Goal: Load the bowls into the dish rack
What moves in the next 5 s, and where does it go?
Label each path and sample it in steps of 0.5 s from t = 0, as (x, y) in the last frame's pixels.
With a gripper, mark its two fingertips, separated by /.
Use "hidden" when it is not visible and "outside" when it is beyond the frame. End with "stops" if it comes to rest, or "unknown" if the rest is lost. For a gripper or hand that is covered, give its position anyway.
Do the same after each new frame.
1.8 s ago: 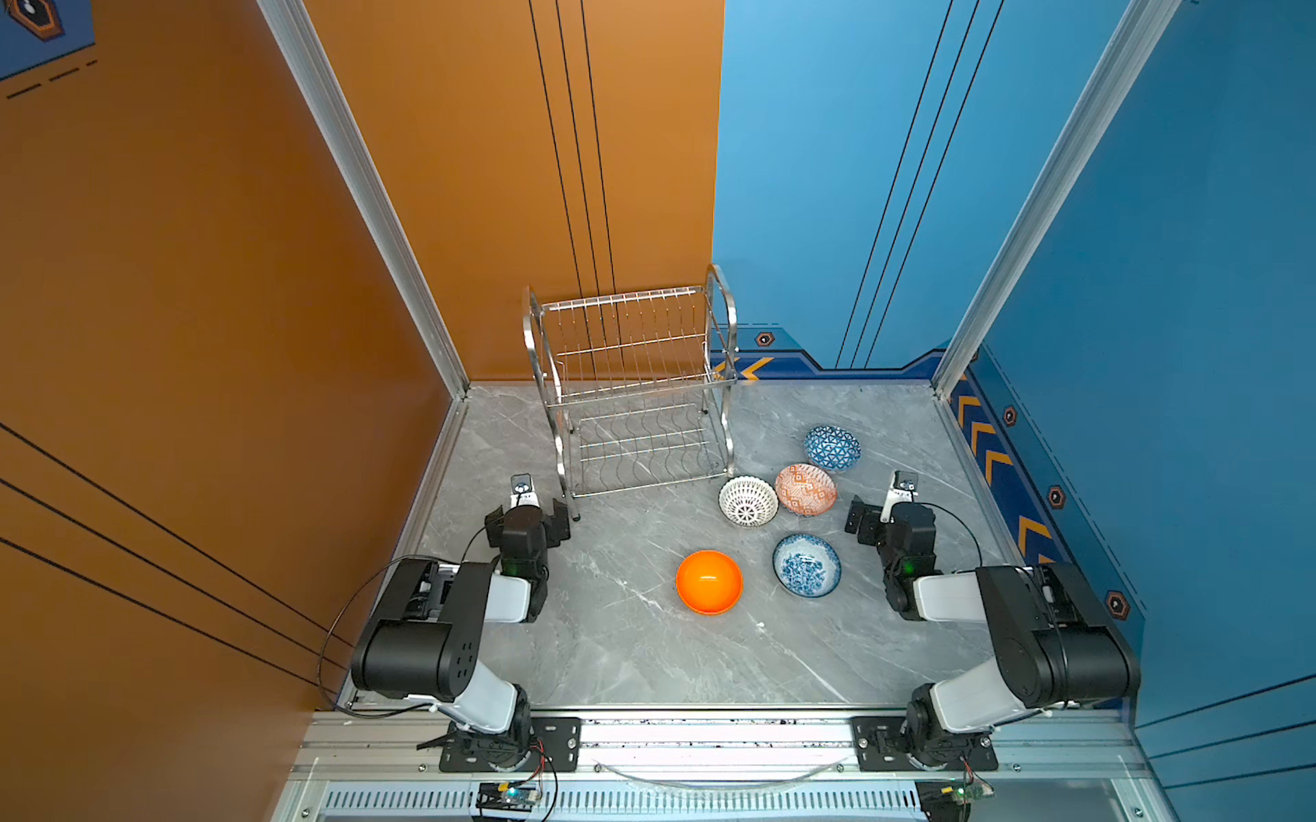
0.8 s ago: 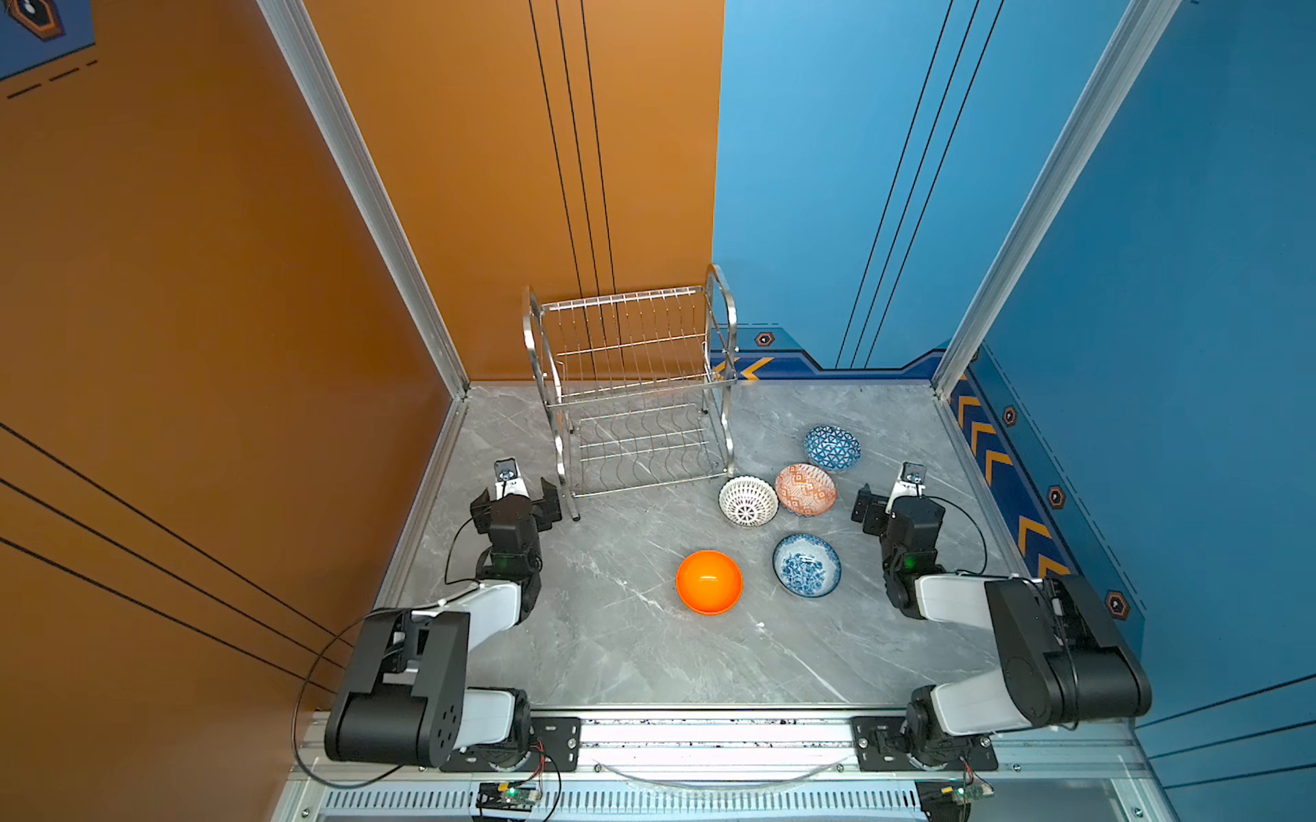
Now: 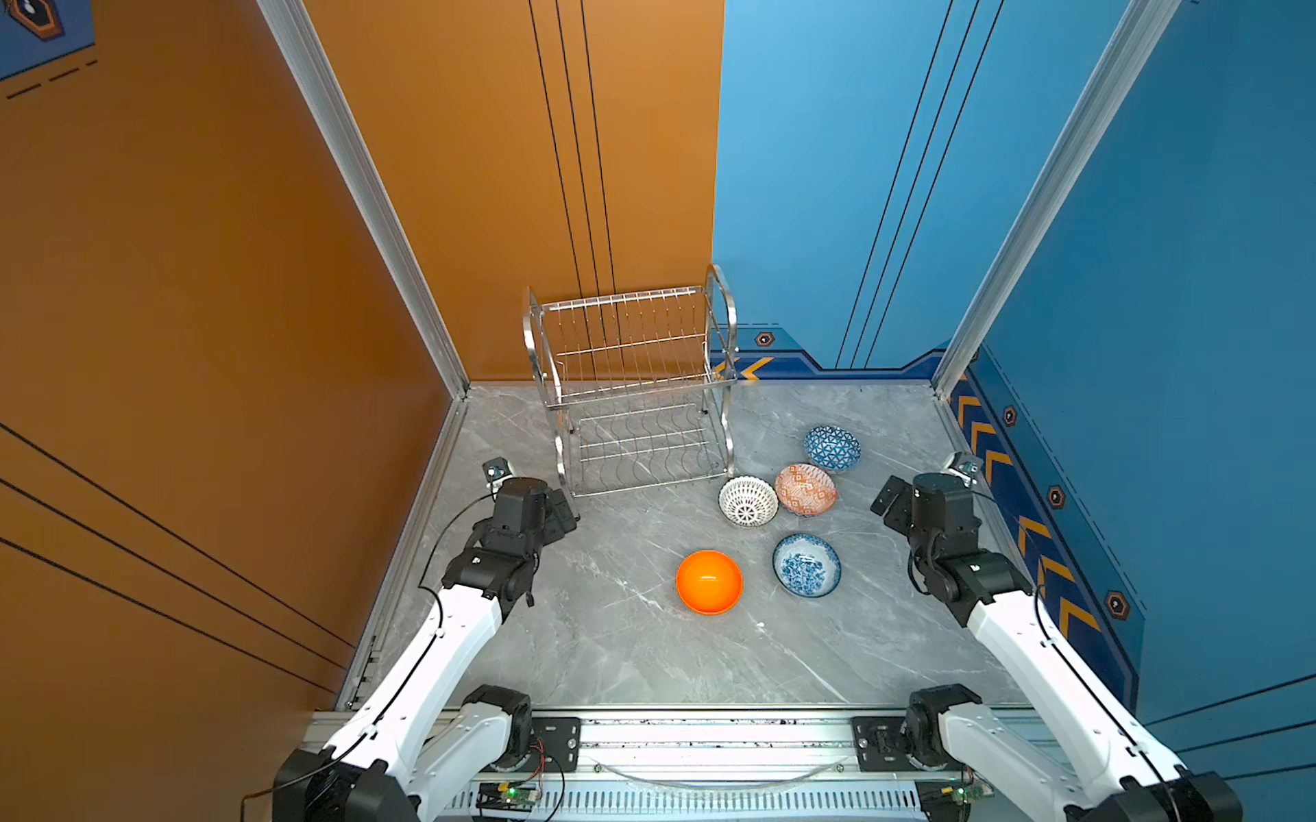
orange bowl: (709, 582) (709, 582) (709, 582) (709, 582) (707, 577) (703, 566) (696, 541) (676, 506) (652, 489) (630, 476) (619, 464)
robot's left gripper: (505, 520)/(557, 499) (547, 547)/(594, 523) (569, 583)/(611, 555) (574, 596)/(609, 558) (573, 607)/(605, 566) (572, 612)/(605, 570) (572, 585)/(605, 543) (569, 556)/(599, 513) (568, 548)/(597, 502) (562, 551)/(591, 505) (554, 550)/(582, 503)
robot's right gripper: (891, 484)/(945, 511) (784, 496)/(840, 498) (677, 557)/(729, 536) (660, 586)/(702, 566) (669, 591)/(695, 579) (677, 574)/(678, 574) (664, 555)/(666, 555) (649, 500)/(651, 500) (633, 482)/(634, 482) (619, 465)/(620, 466) (611, 448)/(612, 449)

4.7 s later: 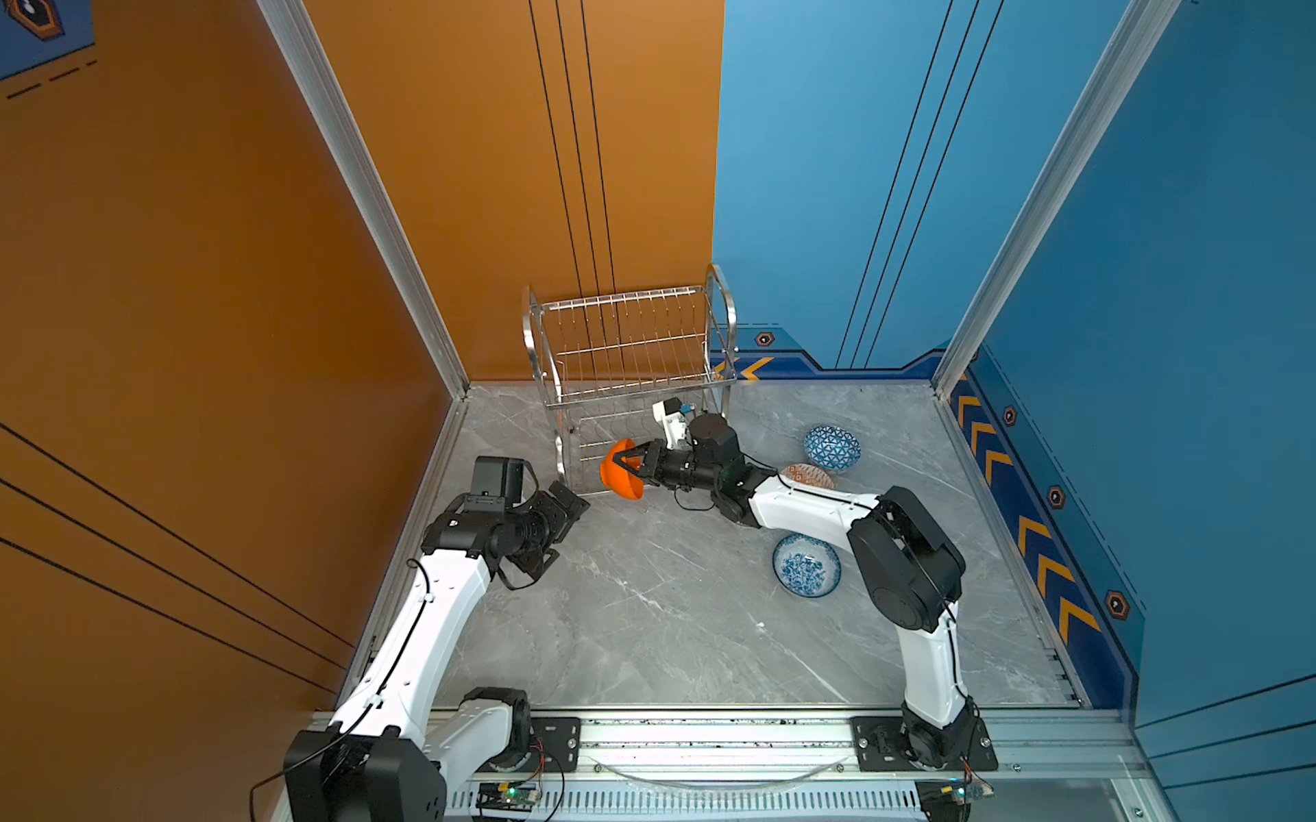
orange bowl: (623, 471) (617, 460) (612, 451) (599, 436) (594, 429) (593, 424) (591, 420) (589, 417) (588, 418) stops
robot's right gripper: (616, 458)/(616, 459) (610, 446)/(610, 447) (609, 433)/(610, 433) (597, 420)/(598, 421) (593, 412)/(593, 413) (590, 406)/(591, 407) (591, 403)/(592, 404) (591, 401)/(591, 402) (589, 402)/(590, 403) stops

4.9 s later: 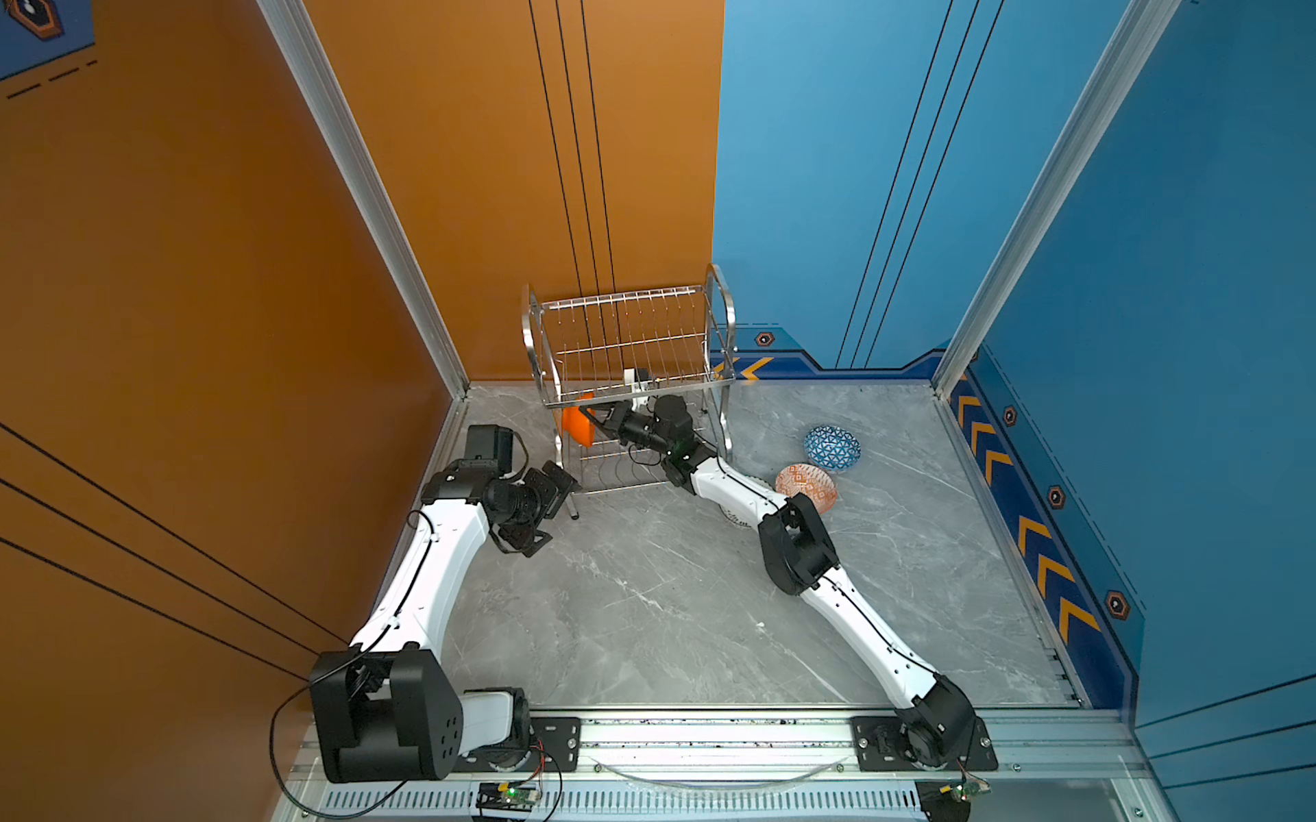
robot's left gripper: (552, 534)/(580, 487) (551, 535)/(580, 488) (551, 537)/(580, 490) (551, 538)/(580, 491) (551, 543)/(580, 496) (550, 544)/(579, 496) (549, 551)/(578, 503) stops
robot's right gripper: (580, 408)/(581, 408) (582, 407)/(582, 407) (583, 407)/(583, 407) (583, 406)/(584, 407) (587, 412)/(589, 414) (586, 416)/(590, 418) (585, 418)/(591, 420) (583, 424)/(590, 427) (585, 423)/(594, 427) (587, 419)/(599, 424) (587, 423)/(607, 433)

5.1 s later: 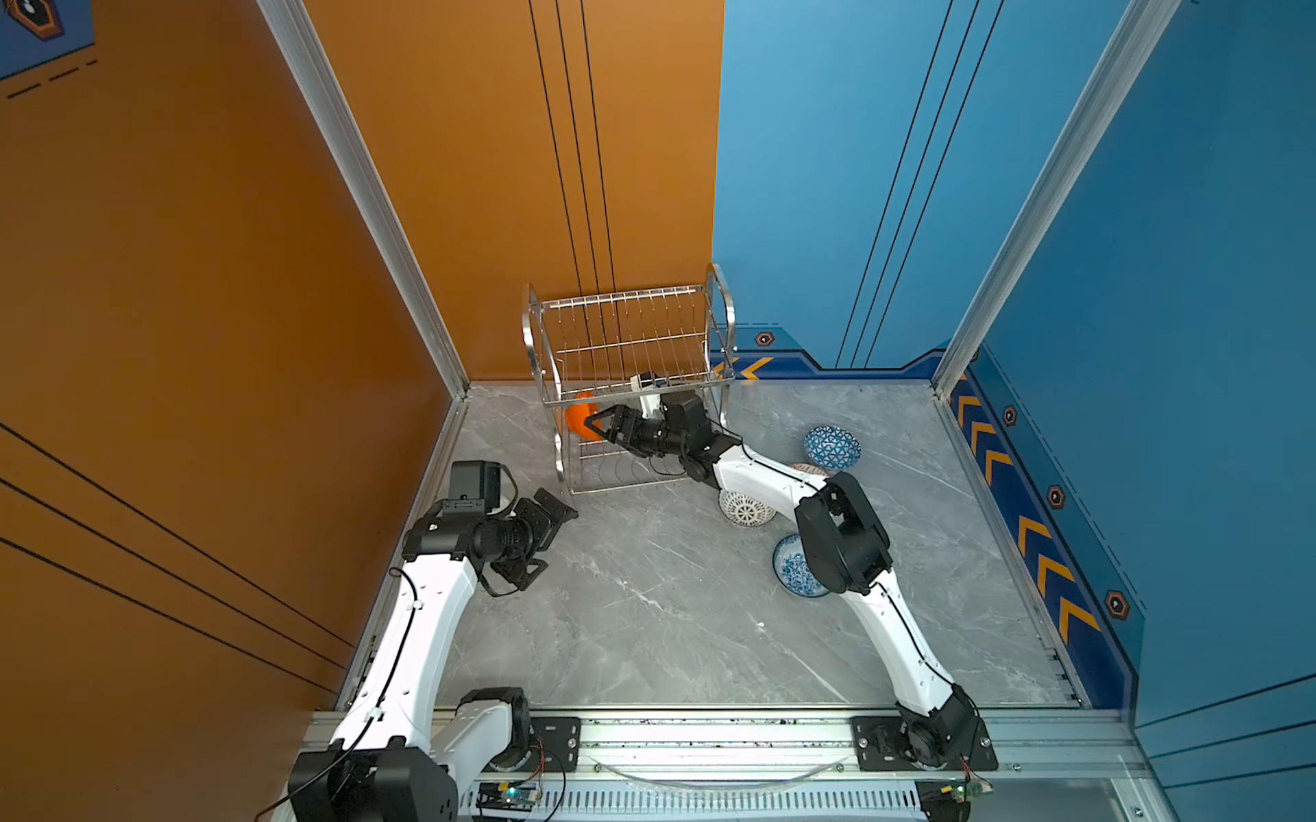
white patterned bowl: (748, 499) (748, 499) (748, 499) hidden hidden (748, 499) (748, 499) (748, 499) (750, 501) (746, 511) (707, 528)
robot's left gripper: (547, 561)/(575, 513) (551, 562)/(580, 514) (552, 563)/(580, 515) (562, 574)/(594, 528) (590, 578)/(626, 538) (650, 547)/(690, 516) (721, 520)/(750, 504) (721, 519)/(744, 507) (727, 518)/(736, 513) (725, 522)/(728, 521) (686, 539)/(689, 537)
robot's right gripper: (586, 422)/(607, 434) (582, 445)/(607, 458) (593, 440)/(618, 453) (611, 463)/(638, 475) (651, 486)/(684, 493) (733, 492)/(773, 503) (814, 491)/(858, 512) (835, 499)/(879, 523) (837, 503)/(882, 526) (839, 504)/(884, 527) (809, 514)/(855, 531)

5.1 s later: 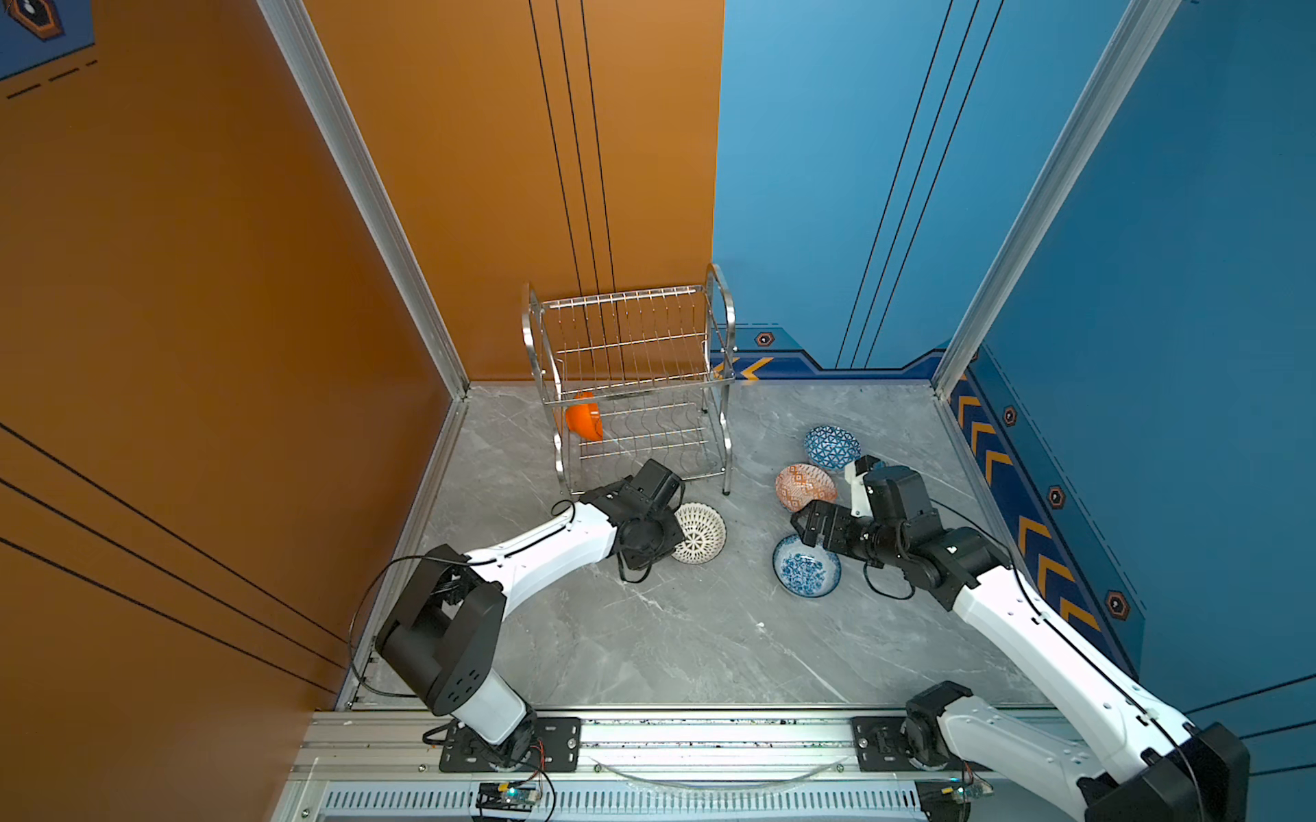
white patterned bowl: (695, 532) (667, 554) (659, 558) (656, 557) hidden hidden hidden hidden hidden hidden (643, 533)
robot's left gripper: (669, 548)/(672, 546) (638, 577)/(641, 575) (634, 578)/(637, 576) (608, 575)/(639, 550) (569, 583)/(596, 536) (563, 615)/(581, 563) (566, 617)/(583, 565) (566, 620)/(583, 568) (566, 622)/(584, 570) (565, 614)/(583, 562) (566, 598)/(587, 547)
robot's right gripper: (793, 520)/(839, 533) (747, 525)/(795, 529) (738, 531)/(786, 532) (721, 532)/(770, 525) (656, 575)/(700, 541) (626, 598)/(658, 559) (635, 600)/(650, 577) (634, 580)/(636, 577) (635, 577)/(636, 576) (631, 560)/(633, 559) (625, 540)/(626, 539)

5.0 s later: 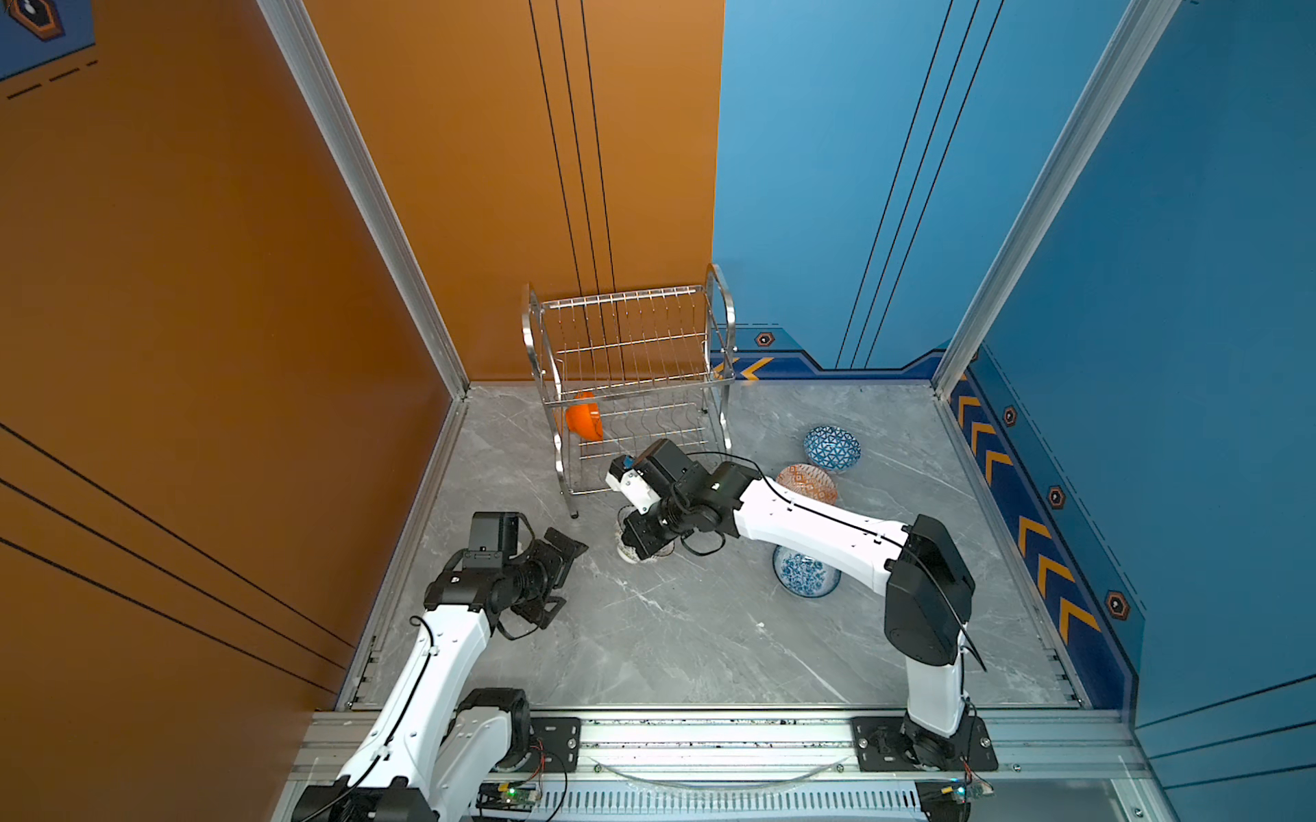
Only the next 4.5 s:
white patterned bowl: (644, 534) (636, 508) (629, 470) (619, 465) (619, 456) (609, 444) (605, 427) (609, 425) (617, 429) (618, 413)
robot's left gripper: (565, 598)/(586, 547) (565, 588)/(588, 538) (565, 568)/(590, 518) (565, 560)/(591, 511) stops
robot's right gripper: (625, 541)/(626, 540) (624, 502)/(625, 502) (628, 452)/(628, 453) (624, 448)/(624, 449) (627, 441)/(627, 442) (618, 428)/(619, 429) (614, 409)/(615, 410) (617, 403)/(617, 404) (626, 410)/(627, 411) (630, 396)/(630, 396)

